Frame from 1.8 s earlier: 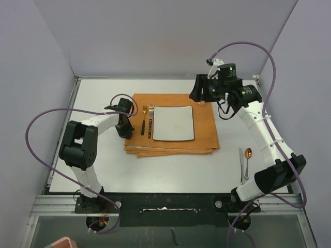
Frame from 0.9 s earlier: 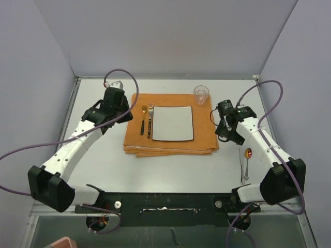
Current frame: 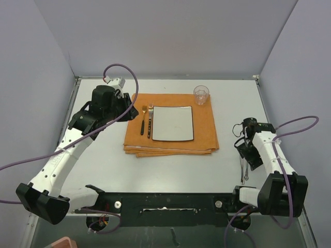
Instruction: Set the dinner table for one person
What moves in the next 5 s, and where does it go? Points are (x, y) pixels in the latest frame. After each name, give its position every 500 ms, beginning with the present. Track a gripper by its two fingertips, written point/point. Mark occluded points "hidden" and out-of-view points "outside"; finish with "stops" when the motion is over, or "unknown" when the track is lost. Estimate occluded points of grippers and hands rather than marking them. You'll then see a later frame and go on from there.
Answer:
robot's left gripper: (133, 113)/(138, 112) (133, 114)/(138, 113) (137, 118)/(142, 117) (174, 138)/(180, 139) (201, 155)/(207, 157) (231, 161)/(237, 163) (243, 170)/(249, 173) (240, 172)/(243, 173) (234, 169)/(235, 169) (201, 158)/(202, 158) (203, 149)/(209, 152)
robot's right gripper: (244, 158)/(253, 170) (240, 156)/(254, 164) (243, 152)/(260, 159) (242, 149)/(259, 158) (230, 114)/(248, 121) (217, 109)/(231, 112) (215, 116)/(228, 118) (215, 117)/(227, 121) (215, 119)/(226, 122) (215, 119)/(227, 123) (241, 120)/(260, 132)

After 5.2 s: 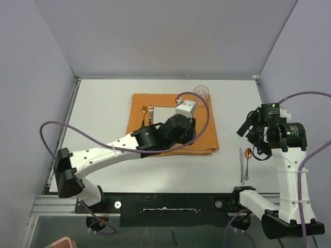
robot's left gripper: (190, 132)/(196, 134) (168, 124)/(175, 125) (166, 128)/(173, 130) (168, 128)/(175, 130) (169, 128)/(175, 131) (167, 127)/(173, 129) (161, 124)/(168, 126) (156, 121)/(162, 123) (152, 121)/(158, 123) (150, 124)/(157, 126) (153, 126)/(159, 128)
robot's right gripper: (241, 135)/(258, 147) (238, 159)/(257, 169) (237, 168)/(254, 179) (237, 167)/(250, 180) (237, 163)/(252, 171) (238, 156)/(253, 165) (235, 158)/(250, 167) (233, 160)/(237, 164) (233, 160)/(234, 161) (237, 147)/(239, 148) (251, 160)/(252, 161)

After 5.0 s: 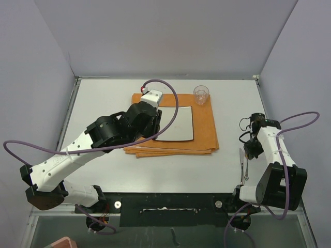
silver table knife: (242, 166) (242, 166) (242, 166) (239, 164) (231, 157) (225, 151) (222, 148) stops
spoon with gold bowl: (247, 163) (247, 163) (247, 163) (243, 162) (238, 154) (235, 146) (234, 142) (234, 142) (234, 142) (235, 143) (236, 145)
robot's left gripper: (153, 125)/(159, 128) (149, 126)/(155, 128) (145, 127)/(151, 129) (144, 126)/(151, 129) (140, 126)/(147, 128) (137, 130)/(144, 132) (174, 136)/(182, 141) (201, 135)/(208, 140) (219, 136)/(225, 142) (223, 145)/(228, 151) (219, 147)/(223, 153)
robot's right gripper: (250, 158)/(251, 159) (254, 173)/(254, 174) (249, 179)/(249, 180) (242, 174)/(243, 175) (233, 161)/(234, 162) (233, 148)/(234, 149) (246, 113)/(255, 120) (247, 121)/(261, 127) (236, 121)/(249, 124) (230, 121)/(242, 123) (229, 120)/(241, 122)

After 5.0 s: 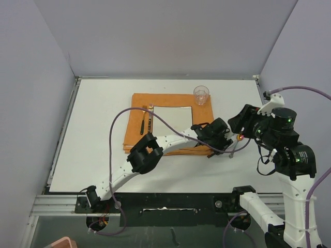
robot's left gripper: (219, 147)/(223, 153) (216, 152)/(219, 157) (218, 154)/(219, 155) (212, 152)/(213, 153) (213, 149)/(214, 150) (210, 155)/(213, 159) (210, 157)/(213, 160) (217, 157)/(218, 158) (217, 157)/(218, 158) (216, 158)/(220, 163) (219, 158)/(221, 160)
robot's right gripper: (229, 120)/(241, 122) (230, 116)/(243, 119) (229, 113)/(242, 116) (229, 112)/(241, 115) (228, 111)/(240, 114) (227, 111)/(239, 114) (228, 111)/(240, 113) (228, 111)/(240, 113) (227, 110)/(240, 113) (227, 109)/(240, 112) (228, 107)/(241, 110)

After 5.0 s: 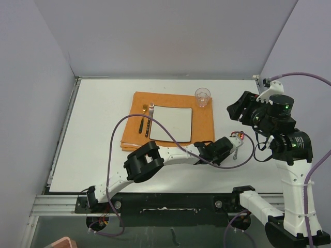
robot's left gripper: (220, 158)/(221, 160) (221, 159)/(222, 160) (212, 160)/(213, 161) (205, 160)/(206, 161) (205, 155)/(206, 156) (204, 151)/(205, 152) (194, 133)/(195, 133) (203, 120)/(205, 121) (199, 124)/(200, 124) (194, 127)/(196, 127) (194, 130)/(195, 130)

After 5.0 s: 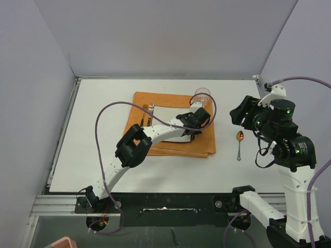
spoon with gold bowl: (239, 145) (239, 145) (239, 145) (239, 145) (239, 145) (239, 145) (239, 145) (239, 145) (239, 145) (238, 144) (235, 134)
robot's left gripper: (194, 130)/(195, 130) (195, 129)/(196, 129) (195, 129)/(196, 129) (195, 129)/(202, 130) (161, 99)/(170, 101) (138, 117)/(148, 119) (133, 121)/(143, 122) (133, 121)/(142, 122) (133, 119)/(142, 121) (131, 118)/(140, 119) (130, 118)/(139, 119)
robot's right gripper: (231, 112)/(245, 114) (231, 112)/(244, 114) (230, 112)/(244, 115) (231, 110)/(244, 113) (234, 130)/(248, 134) (239, 142)/(250, 145) (238, 143)/(251, 147) (236, 145)/(247, 150) (235, 147)/(242, 151) (235, 148)/(237, 149) (233, 143)/(235, 144)

